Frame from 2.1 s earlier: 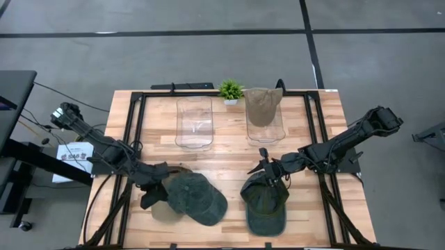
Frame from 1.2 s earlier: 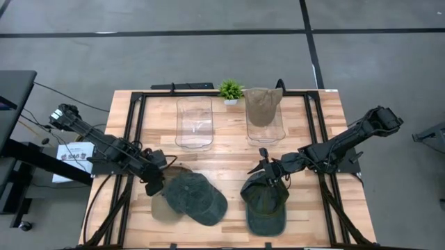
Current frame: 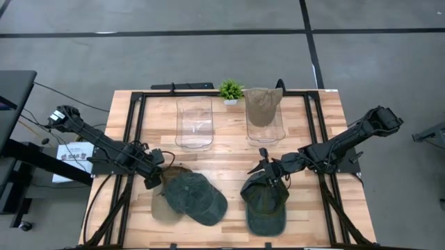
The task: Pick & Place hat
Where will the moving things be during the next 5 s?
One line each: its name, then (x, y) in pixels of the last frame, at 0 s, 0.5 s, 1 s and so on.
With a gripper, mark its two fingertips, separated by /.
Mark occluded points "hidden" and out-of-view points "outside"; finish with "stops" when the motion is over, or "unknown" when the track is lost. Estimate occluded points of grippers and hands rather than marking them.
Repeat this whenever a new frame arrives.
tan baseball cap: (172, 194) (172, 194) (172, 193) (172, 193) (172, 192) (174, 192) (176, 185) (172, 181) (169, 178) (164, 167) (162, 155)
robot's left gripper: (156, 164)/(157, 168) (157, 165)/(158, 169) (158, 165)/(159, 169) (159, 167)/(159, 167) (161, 172)/(161, 172) (166, 171)/(166, 171) (171, 166)/(171, 166) (169, 169)/(169, 169) (152, 160)/(152, 160) (147, 151)/(147, 151) (148, 141)/(148, 141)

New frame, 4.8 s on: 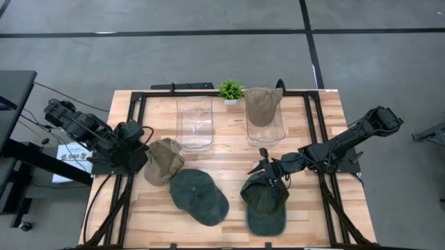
tan baseball cap: (163, 161) (159, 145) (177, 146) (195, 147) (213, 149) (218, 150) (221, 152) (221, 151) (223, 150) (225, 151) (226, 155)
robot's left gripper: (148, 146)/(148, 146) (146, 135)/(146, 135) (155, 134)/(155, 134) (165, 134)/(165, 134) (194, 142)/(194, 142) (206, 143)/(206, 143) (206, 137)/(206, 138) stops
robot's right gripper: (250, 181)/(248, 175) (250, 181)/(248, 175) (249, 181)/(248, 175) (248, 180)/(246, 173) (245, 178)/(244, 171) (247, 180)/(245, 173) (247, 180)/(245, 172) (243, 169)/(242, 162) (239, 169)/(238, 162) (228, 171)/(228, 164) (230, 172)/(229, 172)

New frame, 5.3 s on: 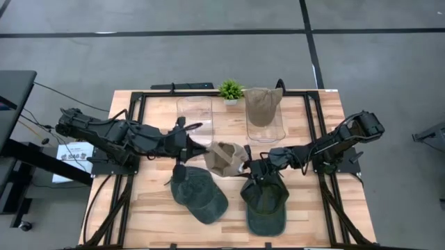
tan baseball cap: (226, 159) (223, 168) (216, 193) (210, 205) (208, 197) (211, 176) (214, 172) (214, 175) (212, 172) (213, 167) (213, 161)
robot's left gripper: (209, 149)/(209, 150) (208, 173)/(208, 173) (196, 206)/(196, 206) (185, 237)/(185, 237) (170, 209)/(169, 209) (186, 158)/(186, 158) (197, 156)/(196, 156) (198, 159)/(195, 165) (193, 158)/(189, 166) (175, 187)/(167, 195) (205, 183)/(202, 191)
robot's right gripper: (230, 175)/(230, 175) (231, 182)/(231, 182) (232, 184)/(232, 184) (232, 183)/(232, 182) (232, 184)/(232, 184) (232, 186)/(232, 186) (233, 187)/(233, 187) (233, 187)/(233, 186) (233, 188)/(233, 188) (233, 187)/(232, 187) (229, 177)/(229, 177)

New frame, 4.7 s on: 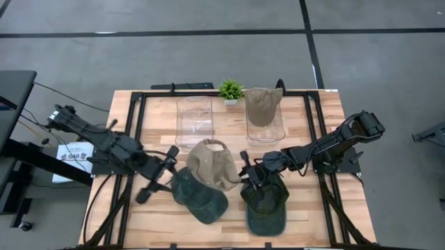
tan baseball cap: (213, 165) (213, 158) (214, 157) (215, 159) (216, 161) (215, 168) (215, 174) (217, 176) stops
robot's left gripper: (188, 184)/(182, 193) (210, 182)/(207, 189) (210, 169)/(209, 175) (212, 161)/(211, 167) (212, 168)/(212, 168) (205, 191)/(205, 192) (191, 185)/(190, 186) (192, 180)/(192, 181) (202, 141)/(202, 142) (230, 142)/(230, 143) (231, 155)/(231, 155)

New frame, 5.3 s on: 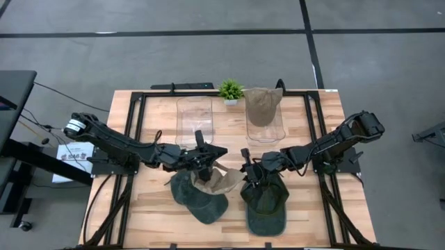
tan baseball cap: (216, 178) (216, 178) (217, 179) (217, 180) (217, 180) (217, 179) (217, 180) (218, 183) (222, 191) (219, 180) (217, 172)
robot's left gripper: (227, 151)/(227, 151) (223, 139)/(223, 140) (231, 134)/(231, 135) (236, 147)/(236, 148) (234, 141)/(234, 142) (237, 147)/(237, 148) (235, 148)/(235, 149) (209, 127)/(209, 128) (191, 124)/(191, 125) (191, 148)/(191, 149) (195, 177)/(192, 182)
robot's right gripper: (231, 179)/(230, 179) (230, 178)/(230, 178) (230, 178)/(230, 178) (230, 179)/(230, 179) (230, 179)/(230, 179) (230, 178)/(230, 178) (230, 179)/(230, 178) (231, 182)/(231, 182) (236, 193)/(236, 193) (234, 185)/(233, 185) (231, 179)/(231, 178)

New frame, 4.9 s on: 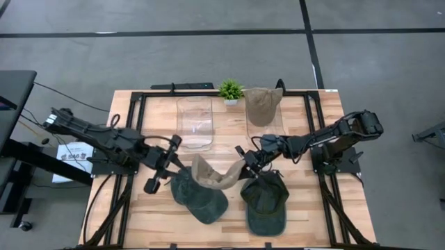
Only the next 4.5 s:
robot's left gripper: (191, 174)/(189, 178) (206, 175)/(203, 183) (208, 172)/(205, 179) (207, 171)/(205, 179) (207, 172)/(207, 173) (210, 163)/(210, 164) (210, 167)/(209, 167) (208, 171)/(208, 171) stops
robot's right gripper: (232, 180)/(232, 180) (231, 176)/(231, 176) (231, 175)/(231, 175) (232, 177)/(231, 177) (231, 177)/(231, 177) (232, 178)/(231, 176) (232, 176)/(229, 170) (235, 174)/(230, 166) (247, 163)/(242, 153) (239, 163)/(233, 153)

